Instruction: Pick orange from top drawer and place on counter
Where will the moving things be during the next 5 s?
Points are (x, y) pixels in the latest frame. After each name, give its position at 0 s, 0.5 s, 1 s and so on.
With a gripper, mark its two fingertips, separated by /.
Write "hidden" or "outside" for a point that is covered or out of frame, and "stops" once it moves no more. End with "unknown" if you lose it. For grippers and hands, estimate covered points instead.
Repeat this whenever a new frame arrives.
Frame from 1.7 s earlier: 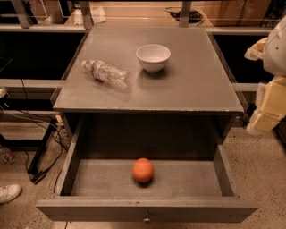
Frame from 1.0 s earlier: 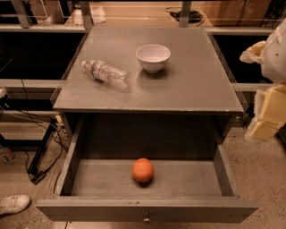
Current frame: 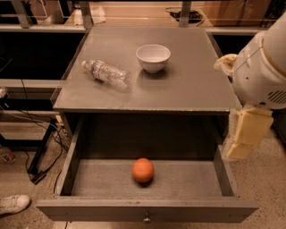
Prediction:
robot gripper: (229, 157)/(216, 67) (210, 166)/(202, 78) (191, 170)/(184, 95) (184, 173)/(179, 100) (174, 177)/(171, 107) (163, 181)/(161, 115) (152, 186)/(151, 123) (150, 185)/(149, 123) (142, 185)/(142, 126) (138, 179)/(138, 122) (138, 179)/(137, 125)

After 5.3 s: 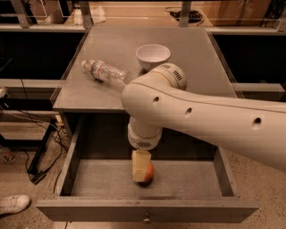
robot gripper: (139, 180)/(138, 129) (141, 181)/(140, 134) (139, 182)/(139, 136) (136, 180)/(137, 136) (135, 182)/(137, 140) (136, 185)/(138, 144) (138, 188)/(140, 150) (137, 189)/(139, 151) (135, 191)/(138, 153) (134, 190)/(136, 156) (134, 186)/(136, 159)

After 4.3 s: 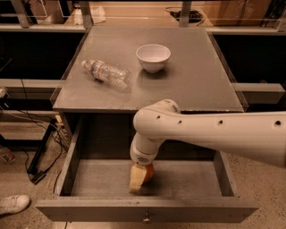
orange: (143, 170) (143, 169) (143, 169) (144, 167) (146, 163) (151, 156) (166, 152) (181, 147) (188, 128) (189, 102) (186, 75)
robot gripper: (134, 192)/(136, 155) (134, 188)/(136, 158) (134, 183)/(136, 161) (134, 179)/(136, 162) (136, 173)/(138, 157) (140, 166)/(143, 150) (154, 163)/(156, 145) (167, 157)/(169, 140) (172, 139)/(175, 122) (173, 114)/(175, 96) (170, 88)/(173, 71)

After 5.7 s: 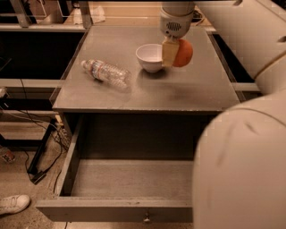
orange: (179, 53) (189, 56) (210, 60) (220, 64) (230, 69) (220, 62) (198, 55) (192, 64) (185, 72) (185, 79) (188, 83)
robot gripper: (167, 66)/(169, 50) (178, 67)/(179, 52) (197, 70)/(198, 55) (206, 73)/(208, 59) (215, 77)/(217, 62) (206, 70)/(207, 55) (185, 63)/(185, 48) (179, 71)/(179, 57) (173, 79)/(172, 66) (173, 86)/(172, 73) (176, 89)/(175, 76)

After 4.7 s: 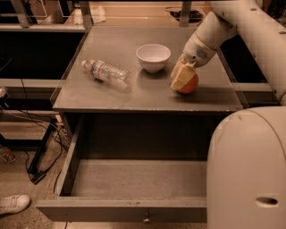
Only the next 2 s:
robot gripper: (175, 89)/(174, 75) (176, 90)/(175, 76) (176, 90)/(175, 77) (177, 91)/(175, 75) (178, 95)/(176, 70)

